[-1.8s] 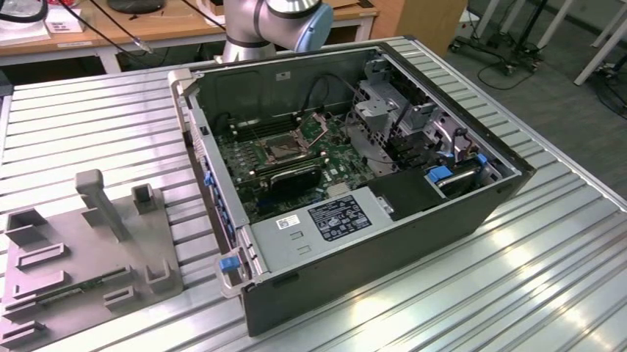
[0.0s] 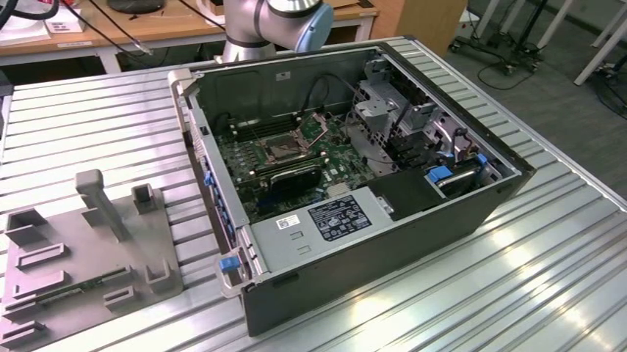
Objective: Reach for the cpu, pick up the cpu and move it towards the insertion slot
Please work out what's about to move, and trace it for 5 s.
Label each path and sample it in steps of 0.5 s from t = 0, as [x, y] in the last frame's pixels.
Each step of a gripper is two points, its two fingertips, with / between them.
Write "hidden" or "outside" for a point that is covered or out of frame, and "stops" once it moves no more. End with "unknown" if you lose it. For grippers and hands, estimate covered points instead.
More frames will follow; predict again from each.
black two-finger gripper: outside outside outside outside [0, 176]/[2, 162] [0, 173]/[10, 161] [0, 172]/[17, 159] [0, 171]/[22, 158] [0, 170]/[26, 157] [0, 170]/[30, 157] [0, 169]/[34, 156]

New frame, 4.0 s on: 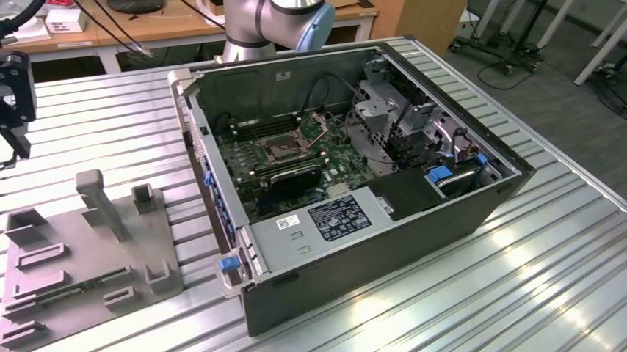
square silver CPU chip: [0, 155] [0, 155] [0, 154] [1, 152] [4, 152] [5, 152] [7, 151] [10, 150] [14, 150] [17, 149] [21, 148]
black two-finger gripper: [0, 170]/[26, 157] [0, 170]/[30, 157] [0, 169]/[34, 156] [0, 167]/[39, 155] [0, 166]/[44, 154] [0, 166]/[46, 154] [0, 166]/[48, 153] [0, 165]/[50, 152] [0, 164]/[54, 152] [0, 163]/[57, 151] [1, 163]/[60, 150]

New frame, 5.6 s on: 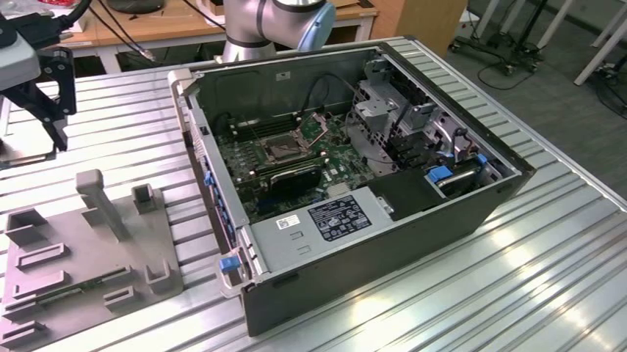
square silver CPU chip: [25, 148] [28, 147] [31, 147] [35, 146] [39, 145] [43, 144] [47, 143] [52, 142] [58, 142] [63, 140] [68, 139]
black two-finger gripper: [1, 161]/[64, 150] [3, 161]/[66, 149] [5, 160]/[69, 149] [8, 160]/[73, 148] [12, 159]/[76, 147] [17, 158]/[80, 146] [22, 158]/[84, 146] [27, 156]/[88, 145] [32, 155]/[92, 144] [38, 154]/[96, 143] [43, 153]/[101, 142]

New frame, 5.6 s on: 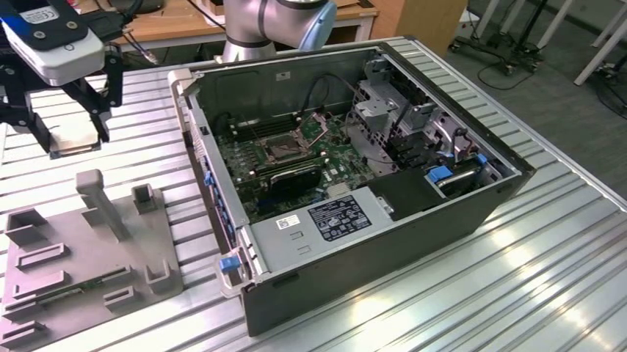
square silver CPU chip: [73, 138] [79, 137] [84, 136] [89, 135] [94, 134] [99, 134] [104, 133] [108, 132] [113, 131] [117, 130] [121, 129]
black two-finger gripper: [49, 152]/[106, 141] [55, 151]/[111, 140] [61, 150]/[116, 139] [66, 149]/[120, 138] [71, 148]/[124, 137] [75, 147]/[128, 136] [80, 146]/[133, 136] [84, 145]/[137, 135] [89, 144]/[141, 134] [93, 143]/[144, 133] [97, 142]/[148, 132]

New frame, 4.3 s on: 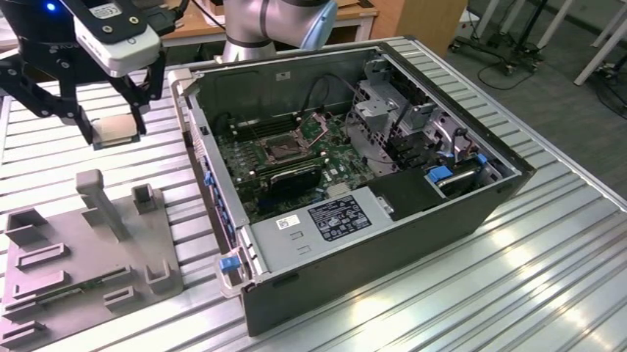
square silver CPU chip: [116, 130] [119, 129] [123, 128] [127, 128] [130, 127] [134, 126] [138, 126] [142, 125] [145, 125] [149, 124] [152, 124]
black two-finger gripper: [91, 144]/[143, 133] [95, 143]/[147, 132] [99, 141]/[150, 131] [103, 140]/[154, 131] [107, 139]/[158, 130] [111, 138]/[161, 129] [115, 138]/[165, 129] [119, 137]/[168, 128] [123, 136]/[171, 127] [127, 135]/[175, 126] [130, 135]/[177, 126]

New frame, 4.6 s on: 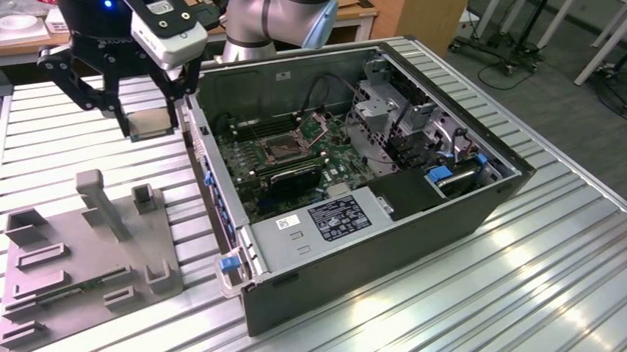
square silver CPU chip: [150, 124] [153, 124] [155, 123] [158, 122] [161, 122] [164, 121] [168, 120] [170, 120] [174, 120] [177, 119] [180, 118]
black two-finger gripper: [127, 135]/[175, 126] [130, 135]/[178, 125] [133, 134]/[181, 125] [136, 134]/[183, 124] [140, 133]/[186, 124] [143, 133]/[189, 123] [146, 132]/[192, 122] [149, 131]/[195, 122] [152, 130]/[198, 122] [156, 130]/[201, 121] [159, 129]/[204, 120]

